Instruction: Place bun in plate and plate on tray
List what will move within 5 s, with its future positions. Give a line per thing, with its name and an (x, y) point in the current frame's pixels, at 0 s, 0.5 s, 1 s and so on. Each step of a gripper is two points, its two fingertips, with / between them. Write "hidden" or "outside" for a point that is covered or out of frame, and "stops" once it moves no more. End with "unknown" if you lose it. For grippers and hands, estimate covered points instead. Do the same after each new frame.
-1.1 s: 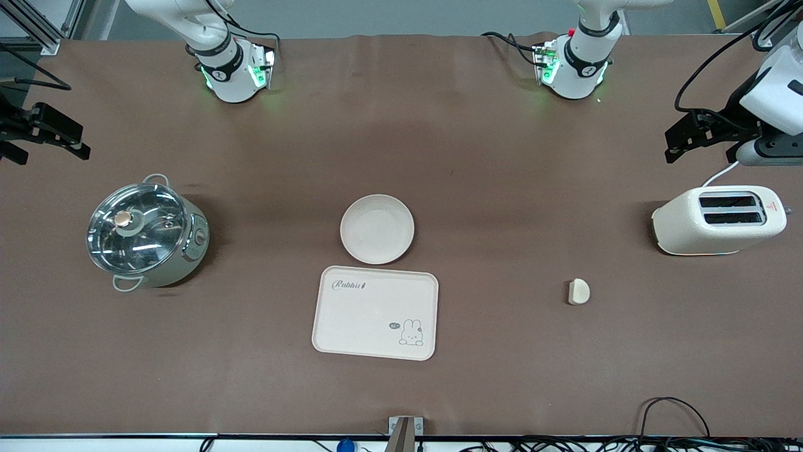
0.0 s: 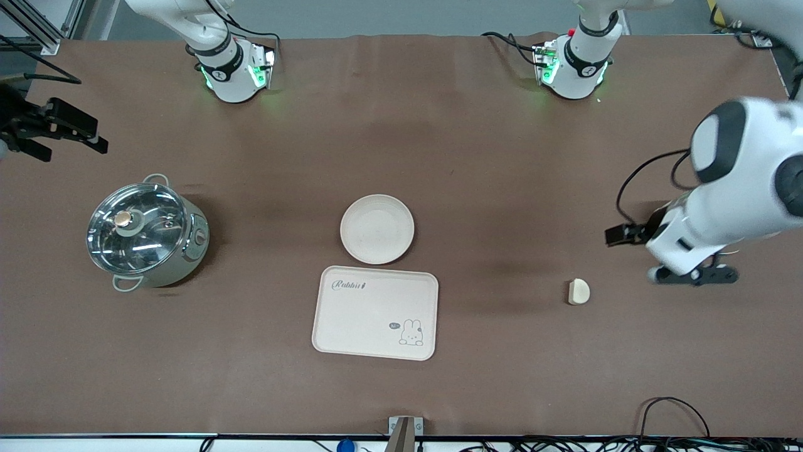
small white bun: (578, 291) (578, 291) (578, 291) (577, 292) (575, 292) (511, 272) hidden hidden hidden (391, 231) (393, 231)
robot's left gripper: (611, 242)/(655, 241) (576, 279)/(613, 277) (567, 292)/(599, 290) (564, 293)/(589, 291) (566, 295)/(582, 294) (504, 276)/(518, 273) (420, 234)/(434, 228) (390, 234)/(404, 226) (371, 239)/(398, 223) (452, 274)/(483, 253) (599, 255)/(643, 239)
robot's right gripper: (54, 157)/(105, 149) (115, 206)/(158, 198) (206, 233)/(240, 229) (274, 240)/(304, 239) (300, 234)/(329, 234) (311, 229)/(339, 230) (328, 220)/(354, 221) (323, 214)/(344, 214) (331, 217)/(348, 216) (335, 220)/(350, 219) (342, 227)/(348, 227)

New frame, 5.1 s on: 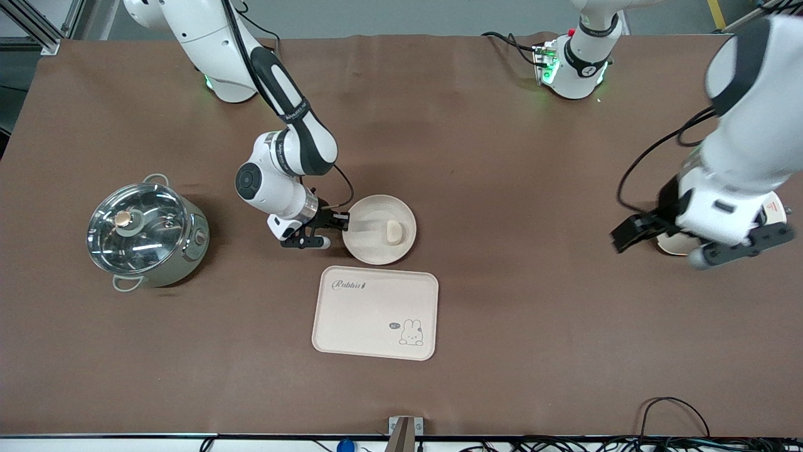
small white bun: (393, 231) (391, 255) (389, 279) (388, 303) (380, 311) stops
round cream plate: (379, 229) (377, 251) (376, 273) (374, 295) (366, 303) (369, 306) stops
robot's left gripper: (620, 247)/(665, 232) (689, 209)/(746, 205) (715, 165)/(776, 164) (711, 157)/(771, 157) (707, 157)/(767, 158) (704, 157)/(762, 158) stops
robot's right gripper: (344, 227)/(347, 227) (350, 230)/(351, 230) (361, 238)/(362, 238) (340, 291)/(341, 291) (332, 298)/(333, 298) (336, 301)/(337, 301) (327, 301)/(342, 303) (324, 294)/(348, 297) (292, 280)/(322, 282) (163, 261)/(206, 260) (28, 194)/(79, 194)

